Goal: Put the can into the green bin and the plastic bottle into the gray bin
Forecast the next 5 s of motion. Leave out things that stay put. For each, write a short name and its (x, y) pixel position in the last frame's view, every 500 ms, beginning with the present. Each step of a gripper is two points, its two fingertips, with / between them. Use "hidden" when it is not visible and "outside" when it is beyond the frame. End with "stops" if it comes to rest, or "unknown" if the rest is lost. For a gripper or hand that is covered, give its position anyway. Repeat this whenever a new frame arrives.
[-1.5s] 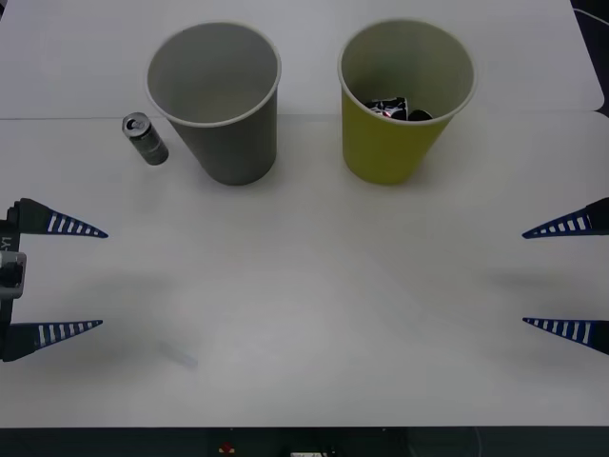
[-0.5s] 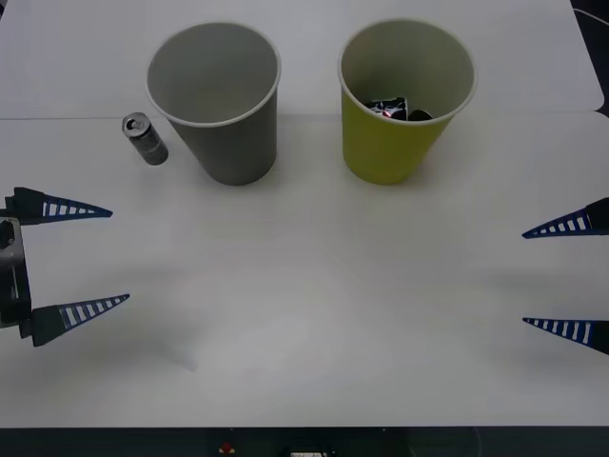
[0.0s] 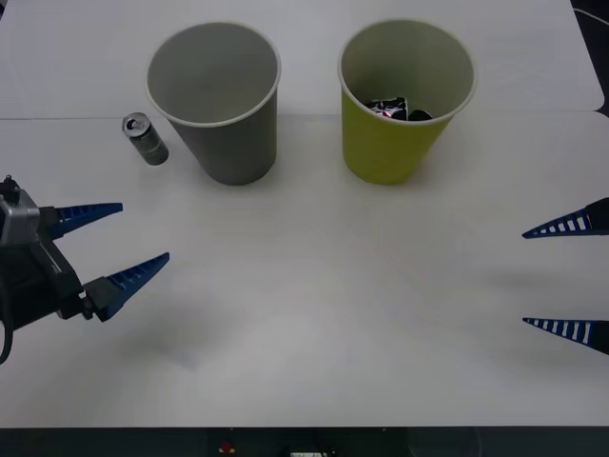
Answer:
robot's left gripper: (164, 254)/(120, 211) (152, 237)/(99, 223) (136, 228)/(80, 233) (128, 228)/(74, 232) (142, 210)/(91, 211) (154, 184)/(104, 186) (163, 165)/(113, 168) (168, 149)/(119, 153) (169, 132)/(122, 140) (173, 130)/(129, 138) (155, 134)/(148, 135)

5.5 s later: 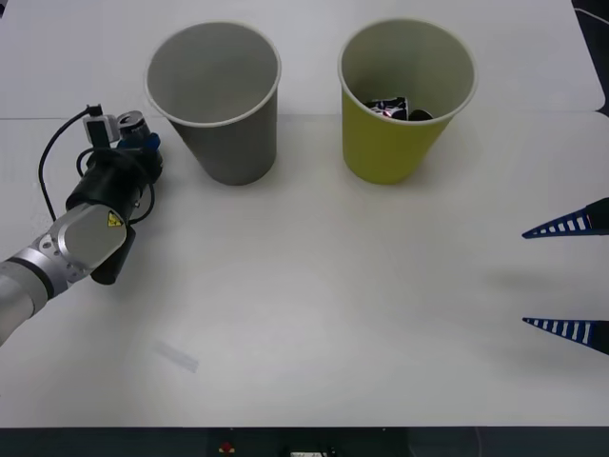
black Pepsi can: (139, 140) (126, 144) (88, 156) (46, 170) (56, 168) (111, 127) (183, 87) (265, 53) (335, 19) (390, 14) (382, 48)
robot's left gripper: (145, 136)/(142, 137) (134, 141)/(131, 141) (102, 154)/(99, 153) (63, 172)/(61, 171) (78, 173)/(75, 172) (123, 136)/(121, 135) (193, 94)/(191, 92) (280, 59)/(277, 57) (344, 20)/(340, 18) (398, 12)/(394, 10) (415, 35)/(412, 33)

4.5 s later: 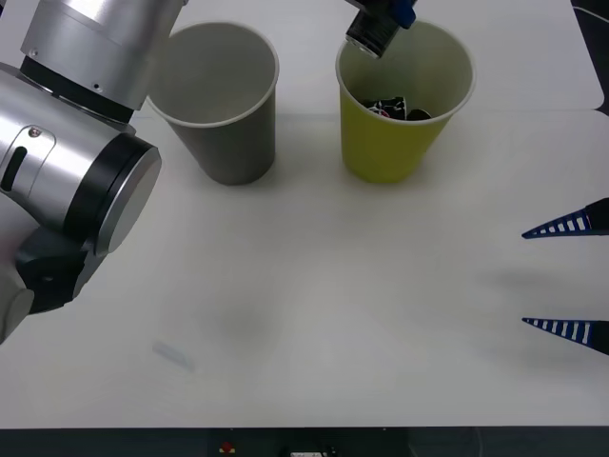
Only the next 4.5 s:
black Pepsi can: (390, 11) (382, 46) (375, 80) (368, 111) (375, 98) (382, 89) stops
robot's left gripper: (395, 10)/(391, 8) (415, 34)/(412, 32) (427, 45)/(399, 26) (421, 44)/(369, 7) (342, 18)/outside (260, 26)/outside (212, 94)/(184, 34) (182, 196)/(162, 125) (168, 265)/(150, 185) (141, 302)/(135, 217)

